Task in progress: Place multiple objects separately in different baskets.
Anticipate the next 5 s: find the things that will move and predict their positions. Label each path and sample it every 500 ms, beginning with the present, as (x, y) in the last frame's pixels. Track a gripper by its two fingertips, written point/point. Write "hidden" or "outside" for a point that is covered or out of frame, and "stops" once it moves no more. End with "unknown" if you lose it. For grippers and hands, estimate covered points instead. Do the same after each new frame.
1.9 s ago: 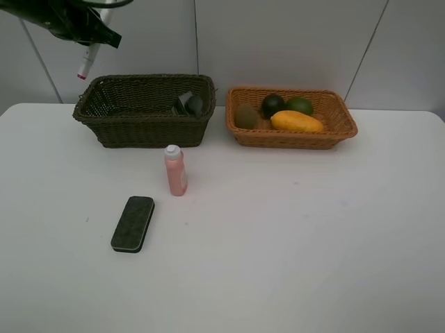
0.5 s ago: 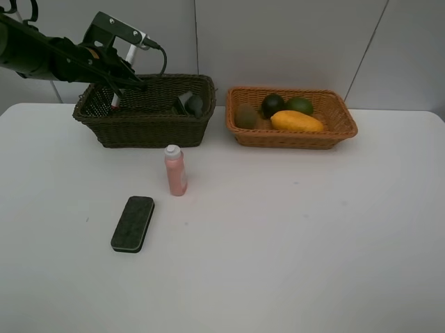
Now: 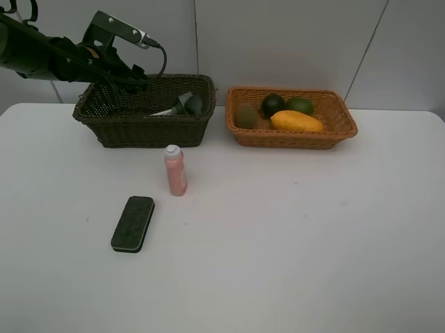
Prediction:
pink bottle with white cap: (176, 171) (176, 171) (176, 171) (176, 171) (176, 171) (176, 171) (176, 171) (176, 171) (179, 172) (175, 178) (169, 156)
black robot gripper: (143, 75)/(145, 91) (139, 67)/(141, 83) (127, 43)/(129, 65) (118, 56)/(163, 61) (139, 98)/(188, 99) (151, 128)/(199, 128) (157, 151)/(201, 150) (164, 173)/(202, 171) (169, 173)/(193, 174) (165, 178)/(188, 180) (158, 154)/(183, 158)

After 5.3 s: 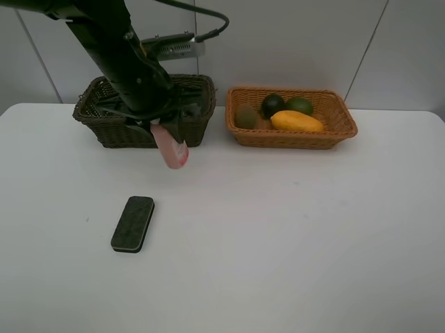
pink bottle with white cap: (166, 141) (142, 115) (135, 101) (128, 87) (127, 85) (130, 97) (140, 113) (146, 119) stops
black robot gripper: (154, 137)/(181, 143) (128, 110)/(158, 115) (130, 97)/(151, 103) (132, 84)/(145, 90) (134, 83)/(144, 89) (137, 82)/(144, 93) (141, 78)/(144, 94) (119, 73)/(136, 86) (80, 63)/(125, 72) (68, 120)/(116, 120) (63, 171)/(114, 166)

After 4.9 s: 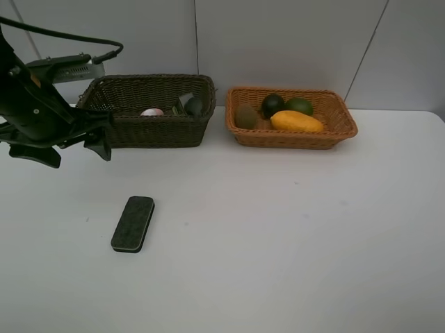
black board eraser: (133, 224) (133, 224) (133, 224) (133, 224) (133, 224) (131, 224) (130, 223) (131, 205) (134, 152) (132, 102) (133, 65)
black robot gripper: (58, 167)/(108, 160) (86, 192)/(135, 190) (108, 214)/(154, 216) (107, 228)/(153, 230) (108, 232)/(152, 234) (110, 231)/(148, 233) (111, 230)/(144, 232) (113, 211)/(144, 213) (117, 159)/(147, 163) (125, 109)/(148, 117) (133, 73)/(150, 84)

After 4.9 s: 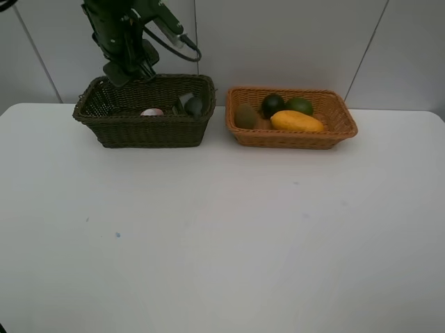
black board eraser: (131, 63) (141, 69) (150, 81) (157, 106) stops
black robot gripper: (131, 71)/(148, 82) (140, 79)/(156, 90) (147, 84)/(162, 97) (148, 81)/(165, 97) (146, 79)/(161, 94) (134, 72)/(144, 88) (101, 80)/(106, 107) (49, 109)/(65, 141) outside outside outside

